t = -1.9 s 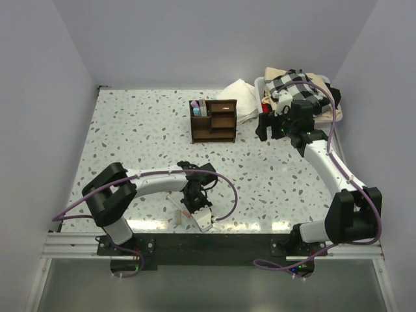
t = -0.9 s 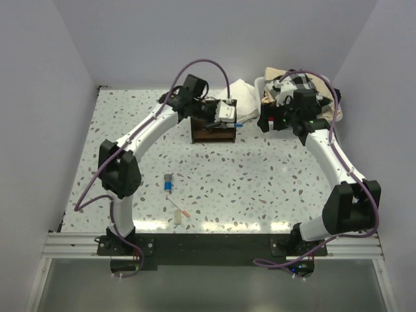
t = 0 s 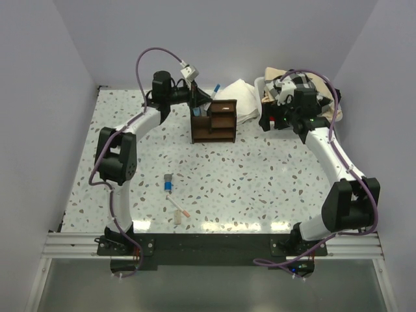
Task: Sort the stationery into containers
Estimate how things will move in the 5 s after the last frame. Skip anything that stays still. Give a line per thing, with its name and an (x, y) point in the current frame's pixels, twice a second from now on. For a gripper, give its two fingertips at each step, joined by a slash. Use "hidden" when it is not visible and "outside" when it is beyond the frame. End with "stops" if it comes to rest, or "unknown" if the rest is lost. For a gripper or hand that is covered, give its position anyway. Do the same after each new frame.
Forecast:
white marker with blue cap: (212, 97) (209, 101) (207, 106) (207, 106) (207, 106) (207, 106) (207, 106) (207, 106) (207, 106) (207, 106) hidden
white marker with orange cap: (178, 206) (178, 206) (178, 206) (178, 206) (178, 206) (178, 206) (181, 204) (186, 204) hidden (202, 177) (214, 131)
robot's left gripper: (211, 98)/(212, 99) (208, 102)/(209, 103) (206, 101)/(209, 104) (200, 88)/(204, 93) (182, 139)/(183, 149) (176, 197)/(170, 207) (183, 197)/(178, 203) (190, 198)/(186, 204) (197, 200)/(194, 205) (202, 197)/(201, 198) (223, 129)/(223, 131)
robot's right gripper: (260, 123)/(278, 117) (259, 126)/(278, 121) (259, 126)/(277, 121) (259, 126)/(277, 121) (256, 129)/(269, 125) (255, 131)/(267, 127) (255, 135)/(268, 131) (255, 134)/(268, 130) (255, 134)/(268, 130) (255, 134)/(267, 131) (256, 127)/(268, 123)

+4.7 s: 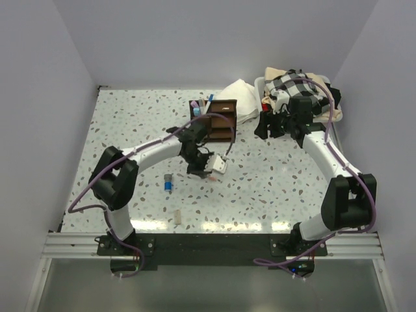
white marker with orange cap: (202, 177) (217, 113) (210, 91) (210, 97) (208, 103) (207, 110) (205, 117) stops
robot's left gripper: (207, 176)/(206, 178) (216, 107)/(217, 109) (211, 87)/(212, 88) (212, 92)/(213, 93) (210, 94)/(211, 95) (204, 96)/(211, 104) (197, 75)/(207, 90) (152, 134)/(161, 150) (130, 153)/(141, 166) (127, 167)/(137, 178) (117, 169)/(128, 176)
robot's right gripper: (255, 132)/(267, 128) (256, 127)/(269, 122) (258, 127)/(271, 122) (259, 127)/(272, 122) (259, 127)/(272, 122) (258, 126)/(272, 122) (255, 122)/(268, 117) (225, 147)/(229, 130) (198, 177)/(192, 163) (183, 182)/(173, 172) (168, 197)/(158, 195)

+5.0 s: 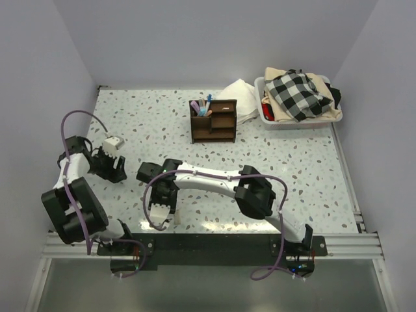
blue and grey glue stick: hidden hidden hidden hidden (177, 173) hidden (191, 181) (191, 180) (192, 179) (200, 160) (218, 121)
robot's left gripper: (115, 170)/(127, 177) (112, 171)/(123, 177) (116, 171)/(126, 178) (116, 171)/(128, 178) (113, 161)/(127, 169) (109, 157)/(128, 162) (107, 155)/(126, 157) (108, 155)/(127, 156) (108, 155)/(127, 156) (109, 143)/(128, 147) (141, 123)/(158, 139)
robot's right gripper: (168, 197)/(158, 196) (174, 193)/(164, 192) (173, 191)/(163, 190) (167, 183)/(166, 183) (183, 152)/(181, 147) (180, 187)/(171, 180) (187, 187)/(180, 181) (191, 186)/(184, 181) (192, 188)/(187, 183) (187, 169)/(185, 164) (212, 108)/(214, 103)

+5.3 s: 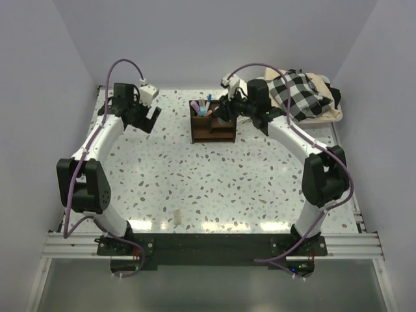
blue and grey glue stick: (221, 117) (222, 107) (220, 107) (218, 112) (217, 114) stops
robot's left gripper: (134, 116)/(153, 127) (134, 120)/(153, 130) (132, 119)/(151, 129) (134, 121)/(153, 130) (135, 122)/(153, 131) (136, 121)/(154, 130) (139, 117)/(156, 129) (147, 141)/(154, 161) (129, 149)/(144, 164) (105, 155)/(127, 158) (104, 155)/(127, 158)
robot's right gripper: (215, 113)/(218, 109) (218, 103)/(223, 100) (214, 105)/(219, 101) (213, 111)/(217, 107) (212, 114)/(217, 110) (211, 115)/(220, 108) (218, 105)/(228, 97) (221, 150)/(227, 137) (190, 190)/(180, 180) (188, 213)/(175, 209) (182, 211)/(172, 210)

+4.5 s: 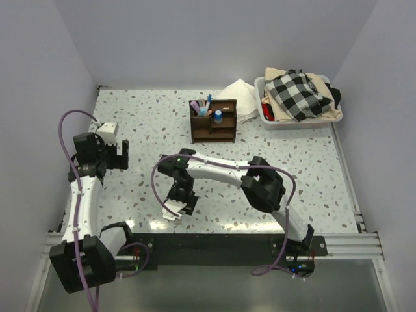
beige eraser: (177, 217) (177, 217) (177, 217) (176, 217) (189, 197) hidden hidden hidden hidden hidden hidden
robot's left gripper: (105, 155)/(127, 158) (104, 155)/(127, 158) (104, 155)/(127, 158) (104, 155)/(127, 158) (112, 152)/(132, 156) (128, 131)/(146, 137) (134, 125)/(150, 131) (134, 125)/(150, 131) (135, 126)/(151, 132) stops
robot's right gripper: (187, 213)/(174, 209) (182, 212)/(172, 210) (182, 214)/(173, 213) (178, 213)/(174, 213) (189, 201)/(186, 199) (210, 178)/(212, 176) (221, 144)/(225, 144) (224, 142)/(227, 142) (222, 136)/(226, 136) stops

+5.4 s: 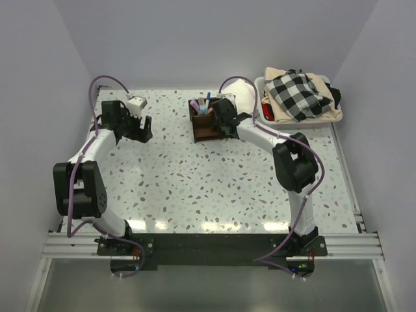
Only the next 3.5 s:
robot's left gripper: (136, 129)/(152, 135) (137, 129)/(153, 135) (137, 129)/(153, 135) (139, 129)/(155, 136) (168, 140)/(181, 152) (188, 137)/(193, 142) (199, 125)/(199, 125) (197, 126)/(204, 138)
robot's right gripper: (225, 131)/(228, 130) (227, 128)/(231, 127) (221, 127)/(234, 125) (226, 138)/(246, 134) (234, 140)/(256, 132) (246, 132)/(264, 128) (246, 131)/(264, 127) (246, 132)/(268, 128)

